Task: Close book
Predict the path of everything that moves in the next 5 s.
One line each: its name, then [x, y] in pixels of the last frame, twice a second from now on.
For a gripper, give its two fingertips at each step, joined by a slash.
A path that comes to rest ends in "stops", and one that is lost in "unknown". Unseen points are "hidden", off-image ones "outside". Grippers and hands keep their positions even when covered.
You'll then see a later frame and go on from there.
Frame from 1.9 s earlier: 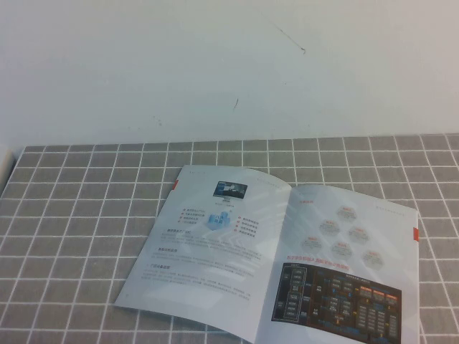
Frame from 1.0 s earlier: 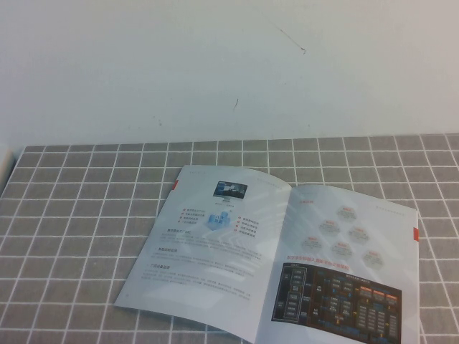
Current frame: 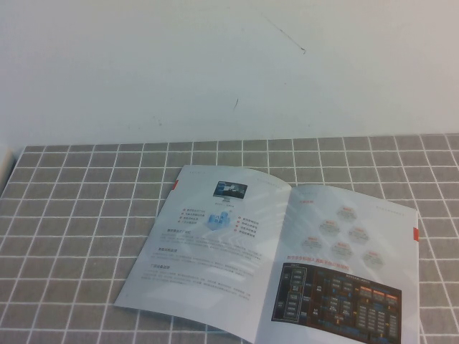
white paperback booklet: [275, 255] [275, 255] [275, 255] [275, 255] [275, 255] [273, 254] [293, 255] [322, 253] [334, 255] [337, 261] [340, 266]
left gripper: outside outside outside [114, 216]/[113, 227] [140, 211]/[138, 222] [157, 216]/[155, 225] [204, 223]/[201, 231] [266, 206]/[264, 216] [252, 180]/[249, 203] [189, 157]/[184, 200] [125, 134]/[120, 198]
right gripper: outside outside outside [448, 220]/[452, 233] [409, 235]/[414, 247] [388, 259]/[393, 269] [380, 268]/[384, 277] [389, 261]/[393, 273] [400, 244]/[405, 260] [408, 225]/[415, 245] [416, 206]/[424, 230]

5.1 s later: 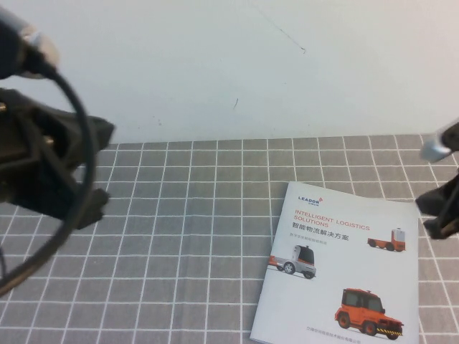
left gripper: [113, 129]/[107, 197] [45, 242]/[44, 341] [74, 287]/[64, 343] [73, 297]/[63, 343] outside outside outside outside outside outside outside

